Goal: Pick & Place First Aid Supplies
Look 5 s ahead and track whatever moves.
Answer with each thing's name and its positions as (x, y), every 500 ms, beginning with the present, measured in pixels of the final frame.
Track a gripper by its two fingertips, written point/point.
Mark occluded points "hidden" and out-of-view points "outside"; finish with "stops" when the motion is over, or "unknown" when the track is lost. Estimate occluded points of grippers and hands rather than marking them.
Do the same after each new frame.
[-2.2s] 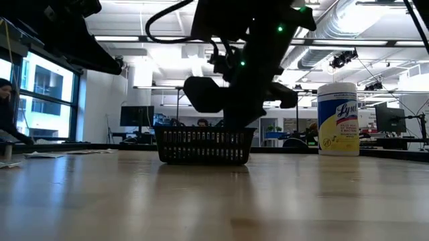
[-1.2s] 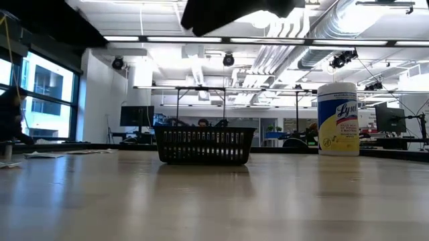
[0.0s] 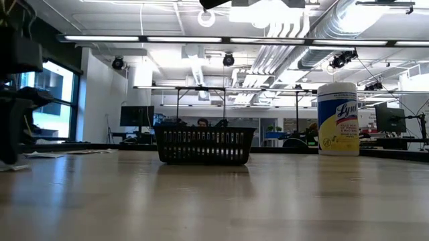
long white wrapped packet: (7, 167) (94, 172) (118, 170) (135, 163) (153, 157) (183, 135) hidden hidden hidden hidden hidden
robot's left gripper: (16, 165)/outside (115, 175)/(105, 182) (134, 137)/(127, 140) (134, 84)/(132, 86) (113, 95)/(110, 98) (102, 90)/(100, 93) (102, 90)/(100, 93) outside outside outside (65, 175)/(51, 182)
robot's right gripper: outside/(205, 3) (173, 81)/(185, 86) (152, 133)/(177, 135) (149, 168)/(168, 164) (165, 179)/(166, 179) (206, 92)/(206, 92) (209, 113)/(213, 113) (211, 50)/(223, 54) outside/(186, 9) outside/(142, 3) (60, 61)/(81, 71)

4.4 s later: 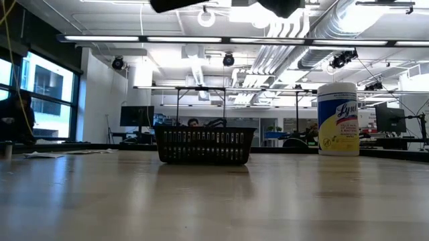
long white wrapped packet: hidden hidden (84, 174) (84, 174) (84, 174) (103, 163) (151, 134) (198, 105) hidden hidden hidden
robot's left gripper: outside (42, 176)/(24, 185) (85, 122)/(71, 124) (80, 45)/(75, 42) (79, 54)/(74, 53) (80, 53)/(75, 52) (70, 63)/(62, 62) (43, 81)/(29, 79) (37, 84)/(22, 83) (30, 82)/(11, 80) outside
robot's right gripper: outside/(157, 5) (84, 35)/(101, 45) (75, 88)/(102, 94) outside/(18, 110) (23, 173)/(51, 167) (74, 191)/(76, 190) (90, 56)/(91, 57) (174, 104)/(174, 104) (175, 112)/(183, 113) (120, 46)/(136, 54) outside

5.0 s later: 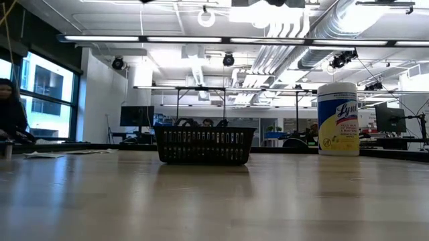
square white gauze packet: hidden hidden hidden (31, 181) (33, 184) (34, 189) (32, 197) (31, 206) (79, 170) (163, 110) (217, 96)
flat white printed packet: hidden hidden hidden (61, 176) (92, 173) (111, 172) stops
robot's left gripper: outside outside outside (108, 171)/(95, 177) (95, 67)/(83, 64) (99, 64)/(93, 64) (102, 62)/(98, 62) (102, 62)/(98, 62) (102, 62)/(98, 62) (101, 64)/(97, 65) (100, 66)/(96, 67)
robot's right gripper: outside outside outside outside/(15, 51) (22, 106)/(66, 109) outside/(48, 184) outside/(43, 112) (2, 206)/(51, 193) (69, 217)/(71, 216) (160, 62)/(160, 62) (222, 96)/(222, 96)

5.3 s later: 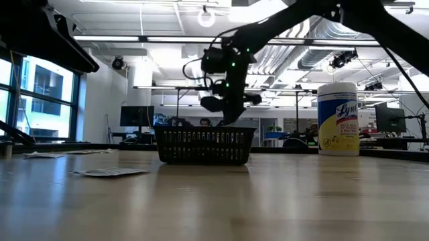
flat white printed packet: (111, 172) (111, 172) (111, 172) (111, 172) (111, 172) (111, 172) (110, 172) (108, 171) (68, 135) (96, 38) (175, 30)
robot's left gripper: (100, 66)/(95, 68) (100, 67)/(95, 68) (97, 69)/(92, 70) (101, 63)/(96, 64) (115, 84)/(112, 85) (117, 81)/(114, 81) (116, 82)/(113, 82) (135, 51)/(132, 47) (123, 32)/(115, 22) (120, 26)/(111, 14) (73, 39)/(60, 30)
robot's right gripper: (228, 124)/(228, 124) (225, 137)/(225, 137) (225, 138)/(226, 137) (220, 103)/(227, 102) (115, 47)/(131, 56) (65, 142)/(91, 140) (61, 177)/(87, 171) (86, 189)/(90, 189) outside outside (162, 27)/(162, 27)

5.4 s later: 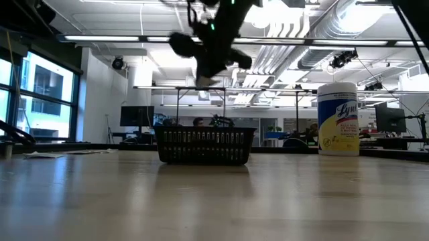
robot's left gripper: (51, 33)/(34, 24) (63, 32)/(50, 25) (73, 34)/(64, 29) (77, 46)/(71, 43) (85, 37)/(82, 34) (84, 39)/(80, 36) (83, 39)/(80, 36) (84, 36)/(81, 33) (59, 48)/(51, 40) outside (39, 137)/(34, 142)
robot's right gripper: (196, 82)/(196, 82) (218, 124)/(218, 124) (218, 130)/(223, 132) (224, 113)/(229, 115) (224, 130)/(228, 131) (222, 136)/(226, 137) (203, 96)/(207, 98) (166, 50)/(172, 53) outside/(170, 4) outside outside/(174, 7)

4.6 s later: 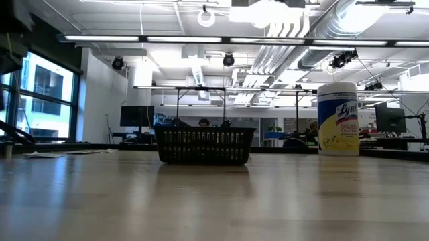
square white gauze packet: (44, 155) (44, 155) (44, 155) (43, 155) (56, 135) (93, 85) (118, 59) (134, 46) hidden hidden hidden
robot's left gripper: (10, 108)/outside (38, 142)/(35, 148) (32, 151)/(32, 158) (32, 157)/(32, 161) (69, 142)/(69, 142) (86, 74)/(86, 74) (104, 53)/(104, 53) (112, 51)/(107, 48) (103, 81)/(94, 77) (115, 93)/(114, 93) (121, 94)/(122, 94)
robot's right gripper: outside (165, 1)/(174, 11) outside/(172, 10) outside/(170, 9) outside (140, 15)/(152, 24) (131, 56)/(137, 58) (127, 53)/(128, 54) (205, 52)/(205, 52) (224, 101)/(224, 101) (227, 134)/(228, 134)

